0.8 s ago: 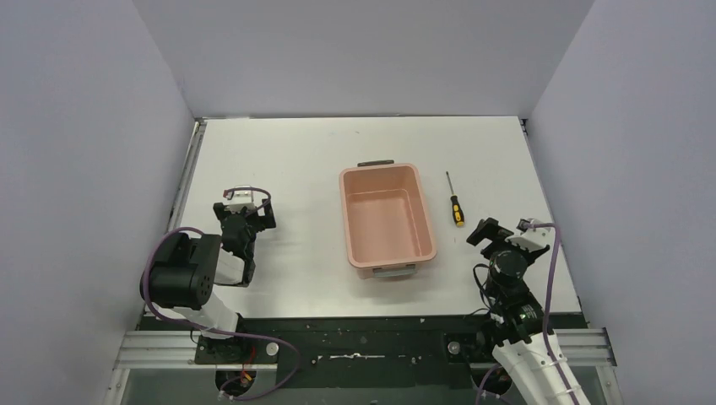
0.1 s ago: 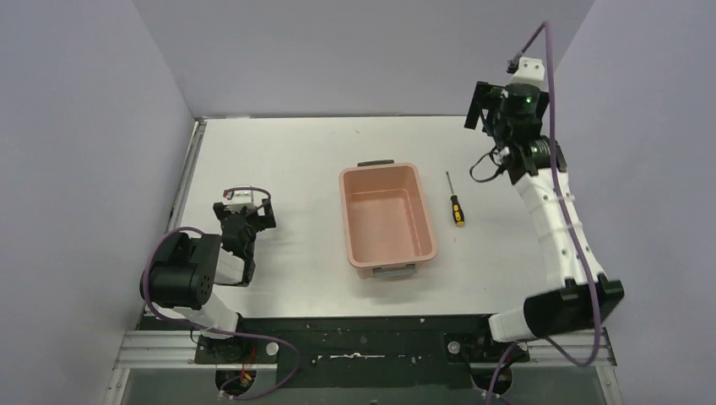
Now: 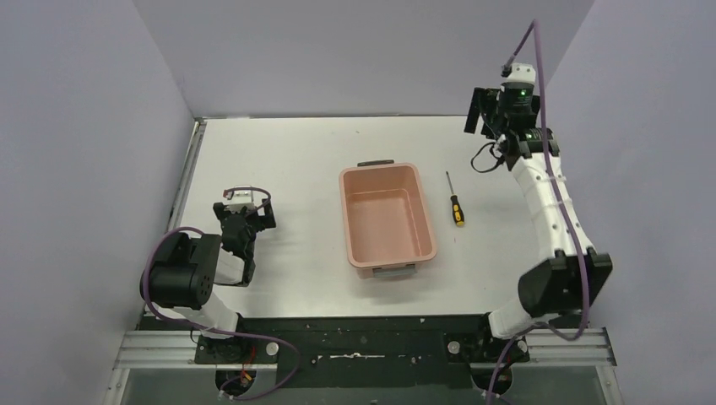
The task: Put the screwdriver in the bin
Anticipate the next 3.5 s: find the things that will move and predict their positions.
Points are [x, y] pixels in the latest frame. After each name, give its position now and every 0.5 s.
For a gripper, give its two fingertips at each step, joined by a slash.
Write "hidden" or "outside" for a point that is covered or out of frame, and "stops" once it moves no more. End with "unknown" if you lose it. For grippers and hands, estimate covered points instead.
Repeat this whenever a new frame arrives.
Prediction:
black and yellow screwdriver: [454, 200] [454, 200] [456, 171] [435, 157] [386, 228] [396, 233] stops
right gripper: [470, 131]/[534, 133] [458, 179]/[487, 179] [452, 174]/[466, 173] [430, 163]/[444, 162] [380, 234]/[395, 230] [390, 243]/[407, 239] [376, 218]/[420, 216] [429, 183]/[491, 183]

